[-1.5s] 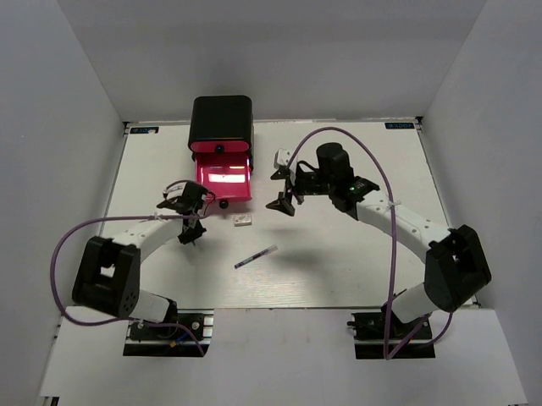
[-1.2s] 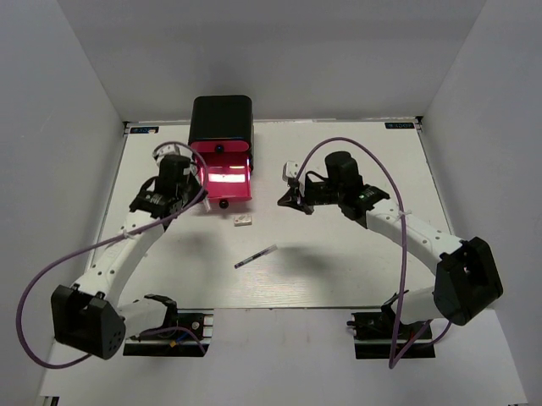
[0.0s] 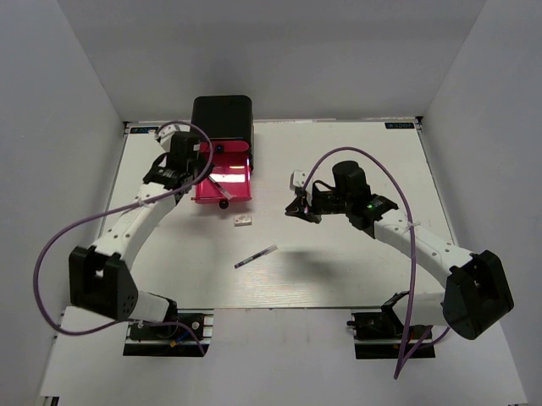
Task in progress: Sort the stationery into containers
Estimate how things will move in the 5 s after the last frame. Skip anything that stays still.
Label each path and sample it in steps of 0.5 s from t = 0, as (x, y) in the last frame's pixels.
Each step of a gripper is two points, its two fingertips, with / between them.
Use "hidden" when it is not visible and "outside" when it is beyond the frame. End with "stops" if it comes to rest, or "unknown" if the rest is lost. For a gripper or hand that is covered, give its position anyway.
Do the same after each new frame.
blue pen with clear cap: (256, 256) (256, 256) (256, 256) (256, 256) (256, 256) (256, 256) (256, 256) (256, 256) (255, 255) (254, 254) (251, 240)
robot's left gripper: (208, 167)/(208, 167) (183, 199)/(183, 199) (180, 207)/(180, 207) (183, 198)/(183, 198) (188, 197)/(188, 197) (192, 197)/(192, 197) (194, 196)/(194, 196) (192, 195)/(197, 191) (176, 220)/(194, 204) (169, 246)/(187, 226) (168, 251)/(186, 230)
robot's right gripper: (285, 212)/(285, 209) (287, 219)/(287, 216) (287, 219)/(288, 216) (287, 219)/(288, 216) (288, 219)/(288, 216) (288, 219)/(288, 216) (288, 219)/(288, 215) (288, 220)/(288, 214) (284, 250)/(279, 235) (269, 264)/(262, 252) (261, 259)/(260, 258)

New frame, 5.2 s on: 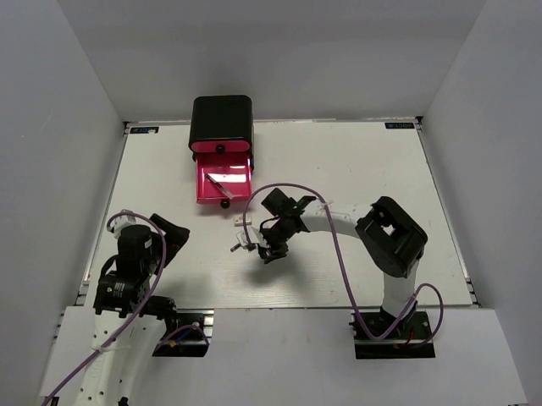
blue pen with clear cap: (251, 240) (250, 239) (248, 237) (257, 243) (234, 190) (216, 168) (222, 181) (228, 194) (228, 194) (228, 194) hidden
robot's left gripper: (168, 251)/(186, 230) (170, 251)/(188, 231) (170, 251)/(188, 230) (172, 249)/(190, 229) (172, 248)/(190, 228) (172, 248)/(190, 228) (172, 248)/(190, 228) (173, 248)/(190, 228) (194, 236)/(194, 236) (195, 245)/(207, 231) (192, 251)/(203, 235)
robot's right gripper: (264, 263)/(259, 254) (251, 246)/(245, 233) (247, 239)/(246, 237) (257, 245)/(257, 244) (230, 192)/(230, 191) (213, 168)/(213, 166) (221, 186)/(221, 172) (222, 181)/(222, 178) (237, 199)/(237, 199) (247, 209)/(247, 209) (242, 209)/(242, 209)

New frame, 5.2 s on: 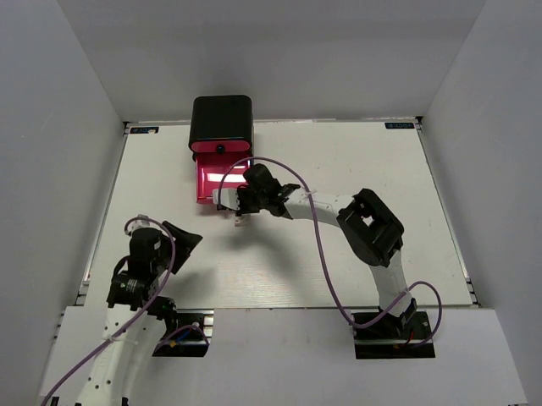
pink drawer with black knob: (224, 179) (224, 176) (224, 170) (224, 170) (224, 170) (224, 170) (224, 170) (224, 170) (223, 168) (222, 169) (223, 175)
robot's right gripper: (237, 203)/(237, 203) (233, 199)/(233, 199) (226, 183)/(226, 183) (228, 201)/(227, 191) (227, 194)/(226, 185) (232, 193)/(231, 183) (234, 194)/(233, 186) (236, 187)/(236, 187) stops

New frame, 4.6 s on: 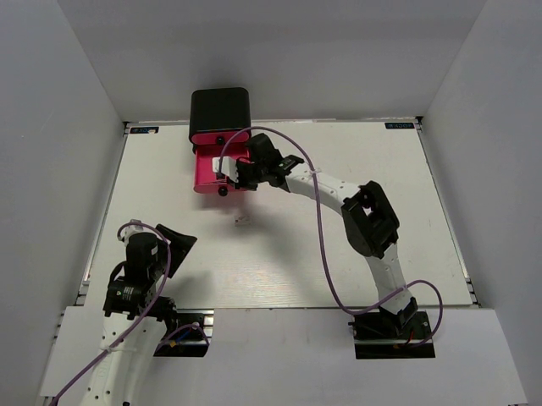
black pen with clear cap: hidden hidden hidden hidden (223, 188) (222, 180) hidden (227, 162) (227, 162) hidden hidden
blue pen with clear cap: hidden hidden hidden hidden (225, 189) (224, 181) hidden (230, 163) (230, 163) hidden hidden
black drawer cabinet: (220, 125) (223, 131) (225, 135) (225, 134) (224, 133) (224, 132) (231, 130) (235, 129) stops
pink drawer with black knob: (222, 169) (224, 177) (225, 182) (224, 180) (224, 175) (224, 166) (228, 158) (230, 153) stops
robot's left gripper: (182, 255)/(194, 238) (182, 254)/(194, 237) (182, 254)/(194, 237) (181, 253)/(193, 236) (181, 253)/(193, 236) (181, 253)/(193, 236) (181, 253)/(193, 236) (181, 253)/(193, 236) (202, 230)/(202, 230) (221, 190)/(221, 190) (232, 180)/(232, 180)
robot's right gripper: (232, 183)/(232, 183) (234, 190)/(234, 190) (234, 197)/(234, 197) (233, 195)/(233, 195) (233, 191)/(233, 191) (232, 183)/(232, 183) (232, 172)/(232, 172) (234, 172)/(239, 151) (243, 160)/(243, 160) (288, 175)/(288, 175) (305, 178)/(305, 178)

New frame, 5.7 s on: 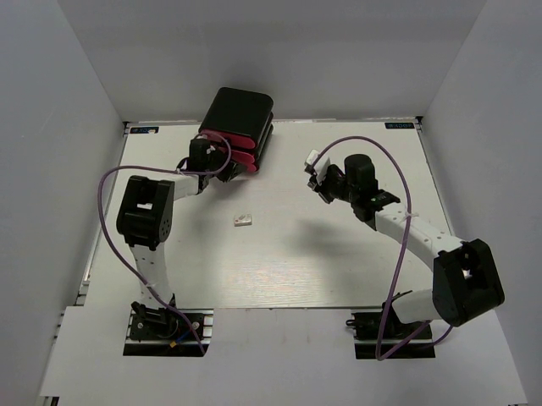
robot's left gripper: (246, 167)/(246, 167) (255, 165)/(255, 164) (254, 161)/(255, 161) (245, 156)/(246, 155) (246, 155)/(247, 154) (247, 156)/(248, 156) (249, 154)/(250, 153) (246, 170)/(248, 168) (229, 187)/(237, 173) (220, 183)/(222, 170) (225, 172)/(225, 158)
robot's right gripper: (309, 184)/(309, 184) (310, 186)/(310, 186) (310, 188)/(310, 188) (311, 190)/(311, 190) (311, 190)/(311, 190) (311, 190)/(311, 190) (312, 189)/(312, 189) (313, 191)/(313, 191) (314, 191)/(314, 191) stops

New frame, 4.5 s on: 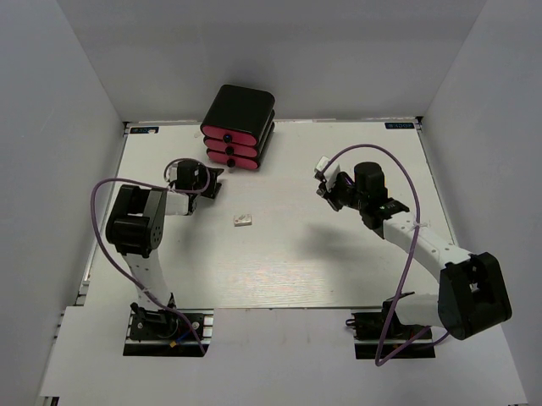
pink drawer with black knob: (238, 147) (238, 147) (238, 147) (238, 147) (238, 147) (234, 161) stops
small white eraser: (243, 220) (243, 220) (243, 220) (243, 220) (243, 220) (243, 220) (243, 220) (243, 220) (243, 220) (242, 215) (239, 182)
robot's left gripper: (220, 183)/(222, 170) (225, 172)/(225, 158) (228, 169)/(227, 158) (232, 167)/(231, 157) (232, 167)/(231, 159) (230, 182)/(229, 173) (224, 192)/(227, 174) (197, 222)/(207, 201) (181, 247)/(192, 226) (178, 258)/(189, 236) (180, 255)/(191, 234)
robot's right gripper: (318, 191)/(318, 191) (318, 191)/(318, 191) (319, 192)/(319, 192) (318, 193)/(318, 193) (318, 193)/(318, 193) (314, 198)/(317, 193) (287, 228)/(284, 206) (252, 240)/(249, 221) (242, 226)/(241, 208) (246, 224)/(246, 217) (240, 175)/(242, 167)

